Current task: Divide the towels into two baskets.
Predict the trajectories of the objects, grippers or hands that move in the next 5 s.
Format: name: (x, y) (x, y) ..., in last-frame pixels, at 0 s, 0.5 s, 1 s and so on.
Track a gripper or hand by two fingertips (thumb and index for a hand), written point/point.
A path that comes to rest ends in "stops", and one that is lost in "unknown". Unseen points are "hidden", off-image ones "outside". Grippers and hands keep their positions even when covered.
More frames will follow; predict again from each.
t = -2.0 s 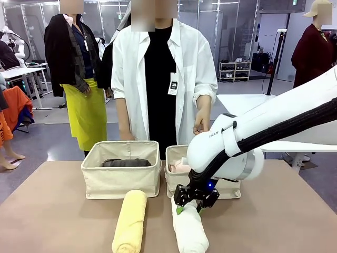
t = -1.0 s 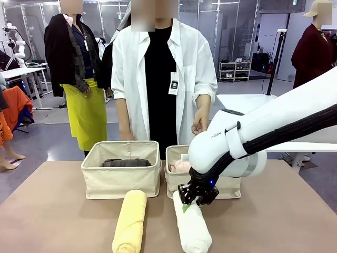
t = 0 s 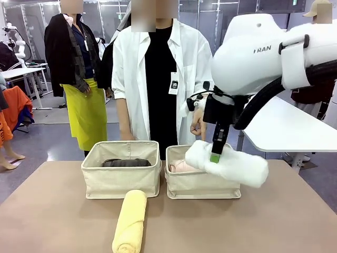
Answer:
white rolled towel: (227, 164) (230, 163) (223, 155) (212, 151) (206, 152) (197, 164) (197, 176) stops
hand on the right: (192, 131)/(203, 142) (191, 131)/(203, 143) (191, 131)/(202, 143) (192, 131)/(202, 144) (189, 141)/(196, 151) (191, 149)/(196, 157) (190, 149)/(195, 157) (190, 149)/(195, 157) (191, 149)/(196, 157) (193, 149)/(197, 157) (194, 148)/(198, 156)
robot's right gripper: (215, 155)/(213, 161) (216, 157)/(217, 163) (211, 150)/(212, 156) (201, 146)/(204, 150) (196, 149)/(198, 153) (194, 143)/(199, 155) (194, 143)/(198, 155) (195, 142)/(199, 155) (195, 142)/(199, 155) (207, 133)/(211, 144) (244, 148)/(243, 152)

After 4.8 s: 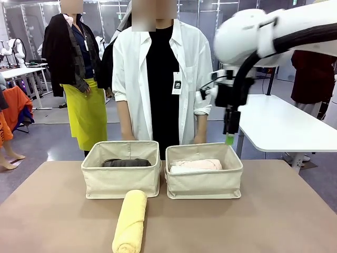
hand on the left: (136, 148)/(132, 156) (138, 147)/(134, 155) (141, 145)/(137, 154) (142, 140)/(136, 149) (139, 131)/(130, 143) (136, 132)/(128, 145) (133, 133)/(126, 146) (128, 135)/(122, 148) (127, 136)/(121, 149) (128, 136)/(123, 150) (129, 136)/(124, 150)
hand on the right: (194, 148)/(198, 157) (195, 148)/(199, 156) (197, 147)/(202, 156) (203, 146)/(207, 155) (210, 146)/(213, 155) (203, 147)/(207, 156) (196, 148)/(200, 156) (190, 147)/(195, 156) (189, 146)/(194, 155) (191, 146)/(195, 155) (192, 146)/(197, 155)
robot's left gripper: outside outside outside outside outside outside outside (38, 200)/(38, 208) (92, 196)/(82, 202) (126, 210)/(109, 216) (134, 211)/(114, 217)
robot's right gripper: (227, 136)/(229, 144) (276, 172)/(272, 167) (325, 192)/(324, 174) (328, 197)/(327, 178) stops

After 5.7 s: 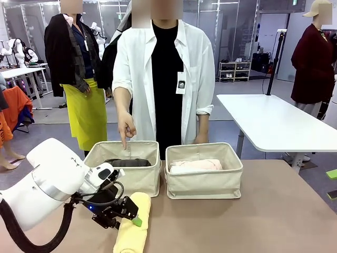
yellow rolled towel: (133, 225) (129, 212) (118, 192) (98, 178) (97, 165) (108, 156) (119, 148) (123, 149) (119, 160) hidden hidden
hand on the left: (131, 136)/(125, 150) (131, 135)/(126, 149) (132, 135)/(127, 148) (131, 134)/(126, 147) (129, 132)/(123, 144) (127, 132)/(122, 144) (126, 131)/(121, 143) (126, 134)/(121, 145) (128, 141)/(124, 150) (129, 146)/(125, 154) (130, 147)/(126, 154)
hand on the right: (195, 145)/(199, 155) (195, 145)/(199, 155) (195, 145)/(200, 155) (194, 146)/(198, 155) (192, 146)/(196, 155) (190, 146)/(195, 155) stops
robot's left gripper: (138, 228)/(131, 230) (138, 227)/(135, 228) (123, 193)/(117, 194) (94, 180)/(93, 175) (88, 170)/(90, 163) (91, 161)/(94, 154) (111, 144)/(114, 138) (119, 147)/(121, 142) (115, 154)/(119, 146) (112, 155)/(118, 141) (113, 155)/(119, 141)

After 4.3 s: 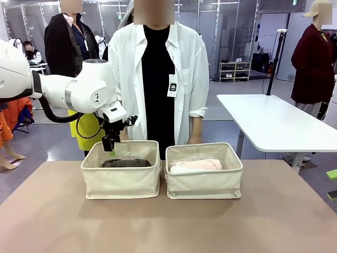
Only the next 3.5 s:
robot's left gripper: (113, 154)/(119, 141) (113, 155)/(119, 141) (113, 155)/(119, 141) (100, 146)/(105, 136) (51, 144)/(57, 145) outside outside outside

